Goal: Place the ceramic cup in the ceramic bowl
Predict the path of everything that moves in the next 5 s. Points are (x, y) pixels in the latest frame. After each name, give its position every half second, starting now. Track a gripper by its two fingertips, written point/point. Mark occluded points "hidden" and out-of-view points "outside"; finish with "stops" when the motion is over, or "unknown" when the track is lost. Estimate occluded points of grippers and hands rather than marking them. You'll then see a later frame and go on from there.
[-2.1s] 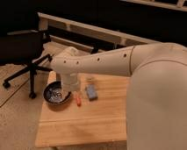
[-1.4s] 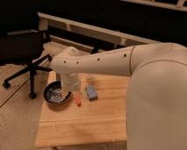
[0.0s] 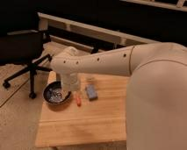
robot's right gripper: (65, 98)/(83, 96) (69, 84)/(86, 80) (67, 78)/(84, 72) (71, 81)/(87, 75) (74, 73)/(89, 68) (78, 67)/(92, 64) (80, 72)/(94, 68) (80, 74)/(92, 69) (80, 76)/(92, 71) (84, 78)/(91, 75) (86, 73)/(87, 72)

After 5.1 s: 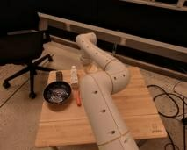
white ceramic cup: (91, 73) (84, 62) (75, 66) (66, 71) (61, 76) (58, 82) (58, 85) (59, 85) (59, 85) (59, 85) (60, 89)
robot's right gripper: (85, 69)/(86, 69) (76, 62)/(76, 61) (68, 68)/(68, 67) (60, 74)/(61, 74) (54, 81)/(55, 80) (49, 86)/(50, 85) (55, 90)/(57, 88) (55, 89)/(56, 88) (52, 93)/(59, 86) (48, 96)/(61, 82) (48, 96)/(62, 82)

